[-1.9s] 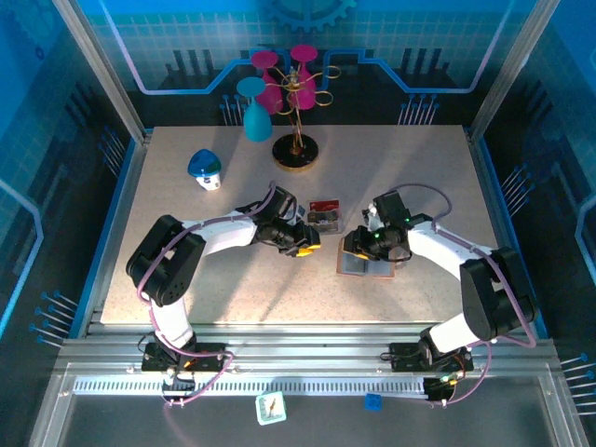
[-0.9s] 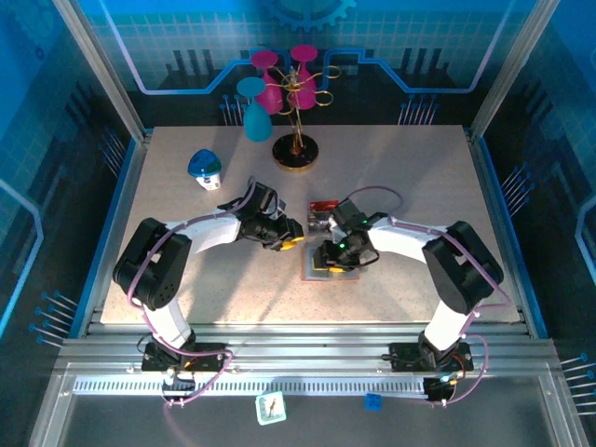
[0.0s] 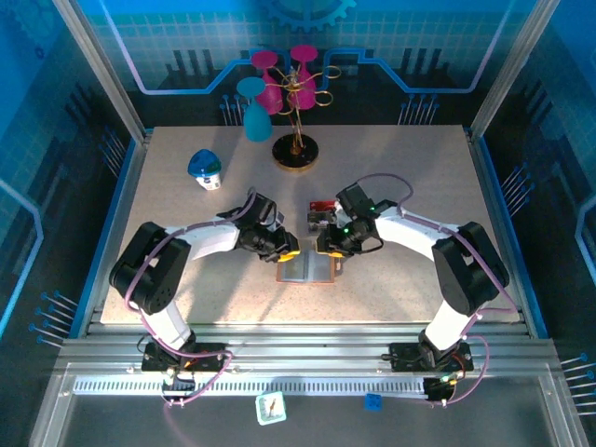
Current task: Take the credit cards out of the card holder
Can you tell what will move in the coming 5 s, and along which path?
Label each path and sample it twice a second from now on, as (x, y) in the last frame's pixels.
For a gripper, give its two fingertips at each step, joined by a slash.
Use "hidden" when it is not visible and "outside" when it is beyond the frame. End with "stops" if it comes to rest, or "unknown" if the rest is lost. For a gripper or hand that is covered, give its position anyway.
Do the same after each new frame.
robot's left gripper: (293, 256)/(298, 252) (290, 259)/(295, 256) (282, 261)/(286, 258) (280, 259)/(284, 256) (278, 264)/(282, 261) (278, 264)/(282, 261) (282, 251)/(289, 245) (285, 264)/(295, 256) (285, 264)/(296, 256) (286, 264)/(295, 257) (289, 265)/(295, 261)
robot's right gripper: (319, 251)/(329, 254) (304, 261)/(309, 263) (296, 262)/(300, 263) (296, 264)/(300, 265) (297, 266)/(301, 266) stops

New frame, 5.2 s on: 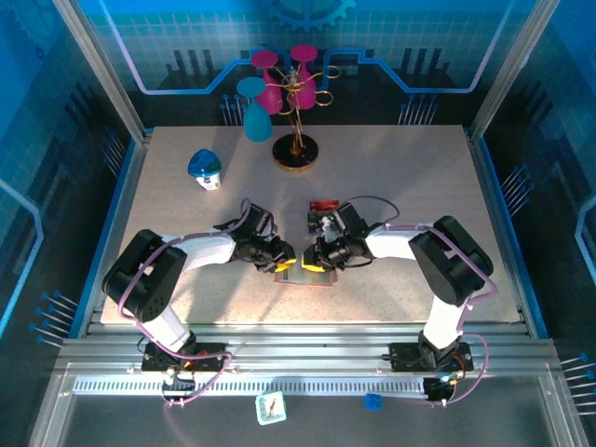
robot's left gripper: (289, 265)/(295, 261) (289, 264)/(297, 259) (303, 262)/(315, 254) (311, 265)/(326, 256) (313, 262)/(328, 254) (289, 254)/(302, 244) (282, 257)/(295, 247) (283, 257)/(296, 247) (291, 261)/(300, 255) (291, 264)/(294, 262) (291, 265)/(293, 264)
robot's right gripper: (303, 265)/(307, 267) (311, 249)/(315, 251) (321, 242)/(326, 244) (336, 241)/(341, 244) (338, 244)/(343, 246) (312, 259)/(317, 261) (308, 282)/(315, 283) (322, 278)/(329, 279) (320, 272)/(326, 274) (306, 259)/(310, 260) (304, 261)/(308, 262)

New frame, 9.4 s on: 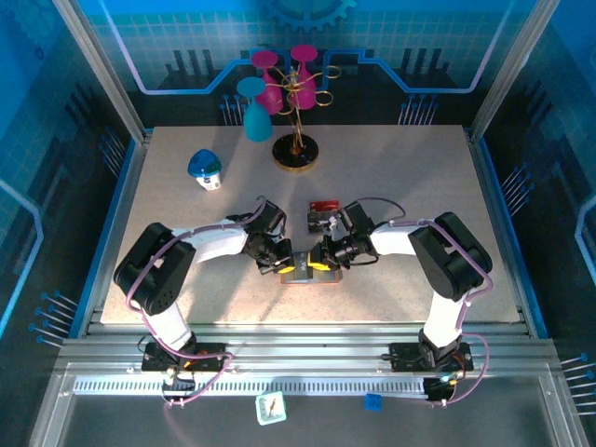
black credit card: (304, 266) (309, 266) (315, 266) (320, 265) (319, 264) (319, 264) (317, 262) (321, 251) (332, 231) (334, 221) (330, 217)
robot's left gripper: (291, 269)/(292, 269) (291, 269)/(292, 269) (291, 269)/(292, 269) (291, 269)/(292, 269) (291, 269)/(292, 269) (291, 269)/(292, 269) (290, 266)/(292, 266) (287, 245)/(291, 243) (281, 232)/(285, 231) (276, 233)/(279, 231) (272, 232)/(276, 230)
robot's right gripper: (309, 264)/(312, 266) (311, 265)/(313, 266) (318, 266)/(320, 266) (329, 264)/(330, 264) (324, 261)/(327, 262) (322, 260)/(324, 261) (322, 258)/(323, 258) (327, 249)/(327, 249) (338, 226)/(338, 226) (337, 218)/(337, 218) (327, 209)/(327, 209)

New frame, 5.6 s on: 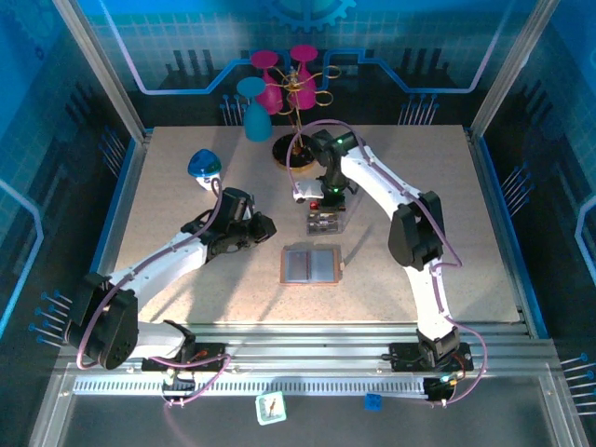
robot's left gripper: (270, 232)/(273, 230) (267, 231)/(271, 229) (266, 234)/(270, 231) (271, 238)/(275, 236) (278, 245)/(282, 243) (281, 252)/(283, 251) (282, 264)/(283, 263) stops
robot's right gripper: (324, 212)/(324, 212) (325, 216)/(325, 216) (325, 219)/(325, 217) (322, 214)/(323, 209) (318, 224)/(321, 221) (309, 243)/(311, 243) (299, 256)/(303, 257) (296, 263)/(302, 265) (299, 268)/(307, 269) stops

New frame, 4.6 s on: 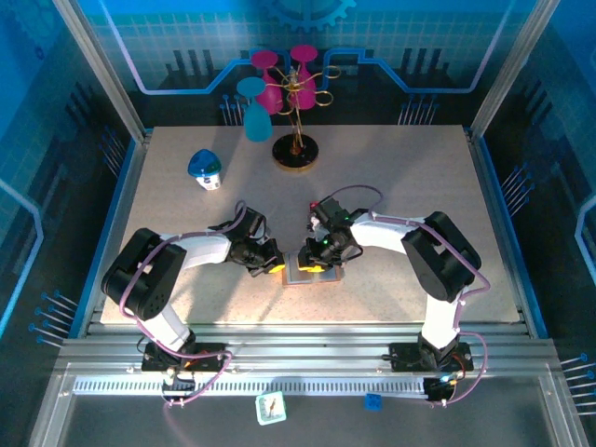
robot's left gripper: (283, 267)/(283, 266) (281, 266)/(283, 265) (289, 261)/(294, 257) (290, 266)/(298, 260) (291, 266)/(298, 261) (295, 262)/(301, 257) (295, 262)/(302, 258) (305, 253)/(312, 248) (319, 253)/(327, 248) (319, 257)/(332, 250) (318, 263)/(334, 253)
robot's right gripper: (301, 268)/(308, 270) (304, 268)/(311, 270) (305, 268)/(311, 270) (305, 267)/(310, 270) (305, 267)/(310, 270) (305, 266)/(310, 269) (312, 257)/(317, 260) (331, 244)/(337, 247) (337, 242)/(343, 245) stops

